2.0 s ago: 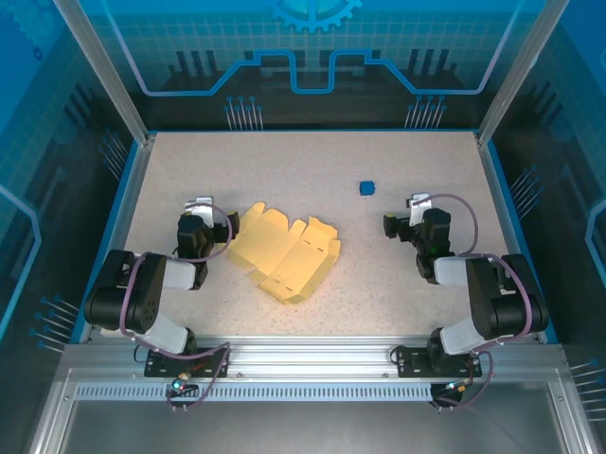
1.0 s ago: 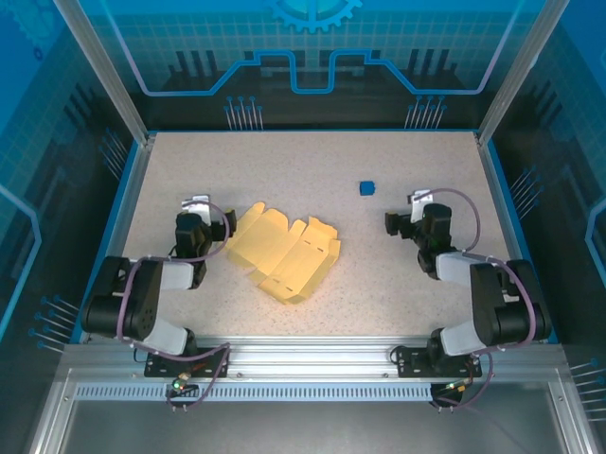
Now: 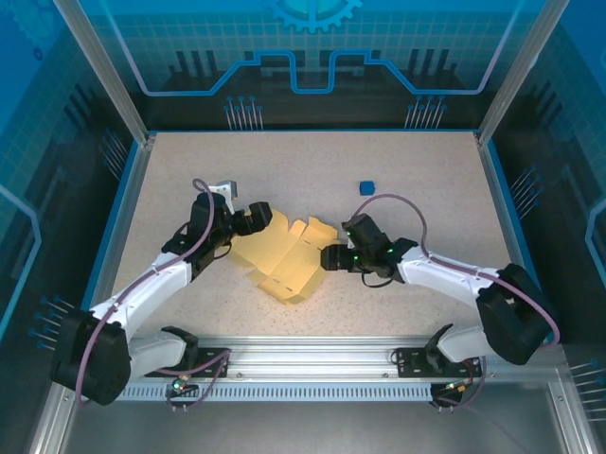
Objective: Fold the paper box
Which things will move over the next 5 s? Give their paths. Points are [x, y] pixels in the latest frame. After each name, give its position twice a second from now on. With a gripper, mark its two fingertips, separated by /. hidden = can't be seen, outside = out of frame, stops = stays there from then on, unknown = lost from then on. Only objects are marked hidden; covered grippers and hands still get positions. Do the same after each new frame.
yellow paper box: [282, 253] [282, 253] [282, 253] [280, 255] [300, 222] [297, 233] [299, 242] [304, 241] [308, 234] stops
robot's left gripper: [238, 214]/[266, 208] [236, 216]/[265, 210] [233, 217]/[262, 211] [228, 215]/[257, 209] [235, 187]/[263, 191] [259, 183]/[282, 216] [278, 193]/[288, 213] [290, 214]/[290, 214] [280, 209]/[281, 209] [281, 207]/[281, 207] [280, 202]/[281, 203]
robot's right gripper: [326, 259]/[348, 260] [322, 263]/[335, 266] [324, 262]/[332, 265] [333, 248]/[333, 248] [337, 201]/[337, 201] [336, 193]/[336, 193] [335, 208]/[335, 208] [336, 206]/[336, 206] [341, 200]/[346, 182] [337, 192]/[339, 183] [339, 191]/[339, 191]

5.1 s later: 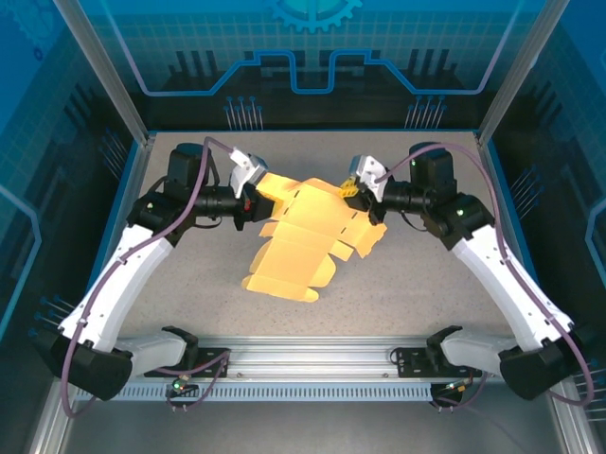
yellow paper box: [311, 233] [309, 239] [307, 244] [320, 229] [316, 239] [319, 242] [323, 244] [327, 246] stops
robot's left gripper: [281, 202]/[281, 202] [283, 200]/[284, 200] [282, 198]/[284, 199] [273, 188]/[283, 192] [254, 192]/[270, 195] [268, 221]/[285, 224] [315, 249]/[326, 253] [326, 250]/[332, 252] [330, 247]/[334, 247] [329, 246]/[334, 247] [311, 243]/[321, 243]
robot's right gripper: [339, 192]/[340, 192] [335, 194]/[335, 194] [335, 199]/[335, 199] [346, 208]/[346, 208] [348, 212]/[348, 212] [351, 210]/[351, 210] [353, 217]/[353, 217] [353, 216]/[353, 216] [340, 224]/[340, 224] [339, 225]/[339, 225] [348, 217]/[348, 217]

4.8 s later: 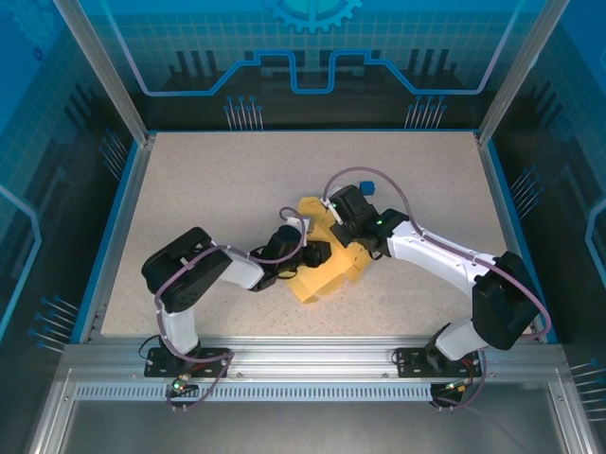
robot's left gripper: [321, 246]/[330, 247] [295, 235]/[307, 235] [299, 228]/[313, 233] [298, 220]/[315, 228] [303, 226]/[315, 232] [312, 233]/[321, 239] [311, 234]/[322, 241] [300, 208]/[313, 215] [324, 206]/[332, 211] [316, 212]/[326, 218] [260, 209]/[276, 211]
robot's right gripper: [345, 220]/[345, 220] [344, 217]/[344, 217] [351, 209]/[351, 209] [347, 216]/[347, 216] [348, 216]/[348, 216] [347, 215]/[347, 215] [348, 217]/[348, 217] [347, 217]/[347, 217] [347, 218]/[347, 218] [349, 217]/[349, 217] [337, 224]/[337, 224]

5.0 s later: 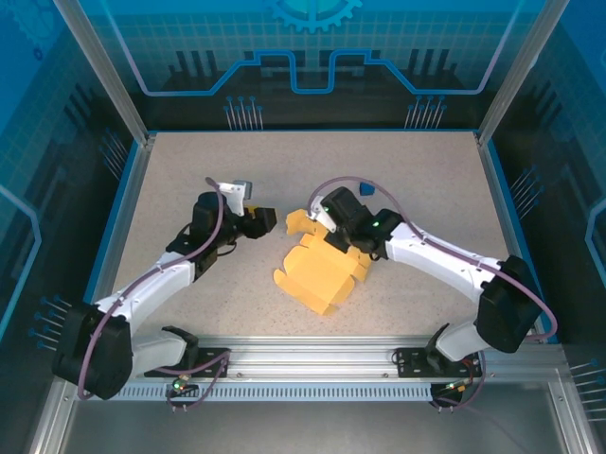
robot's left gripper: [259, 209]/[275, 211] [246, 221]/[263, 217] [252, 220]/[268, 217] [258, 220]/[273, 218] [265, 215]/[280, 215] [267, 217]/[282, 217] [280, 228]/[294, 231] [280, 229]/[294, 232] [279, 231]/[293, 234] [283, 233]/[297, 236] [292, 235]/[304, 238]

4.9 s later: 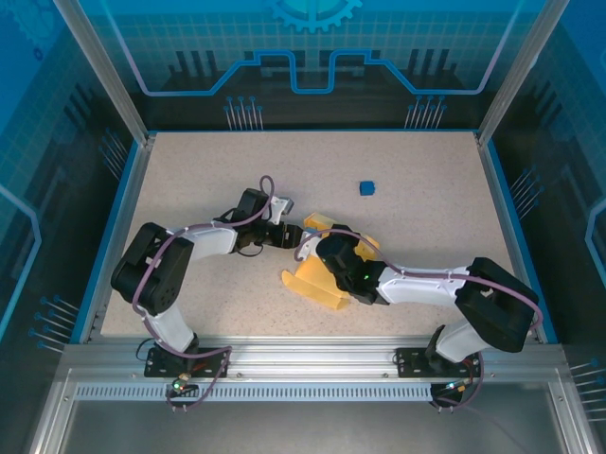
robot's left gripper: [291, 235]/[304, 238] [295, 236]/[307, 239] [289, 232]/[302, 233] [267, 249]/[283, 250] [278, 254]/[294, 258] [277, 246]/[290, 248] [274, 243]/[289, 245] [285, 237]/[299, 242] [298, 231]/[311, 240] stops
robot's right gripper: [337, 226]/[337, 226] [338, 225]/[338, 225] [339, 227]/[339, 227] [342, 227]/[342, 227] [344, 225]/[344, 224] [346, 225]/[346, 225] [344, 231]/[344, 231] [345, 231]/[345, 231] stops

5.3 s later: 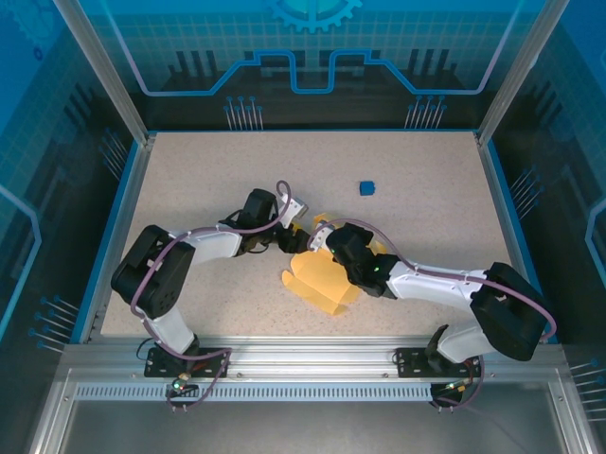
robot's left gripper: [302, 230]/[313, 240] [303, 229]/[314, 241] [304, 227]/[316, 241] [305, 226]/[319, 239] [306, 224]/[320, 237] [306, 224]/[320, 238] [309, 229]/[319, 240] [308, 228]/[318, 240] [294, 218]/[306, 229] [306, 226]/[316, 235] [311, 226]/[321, 236]

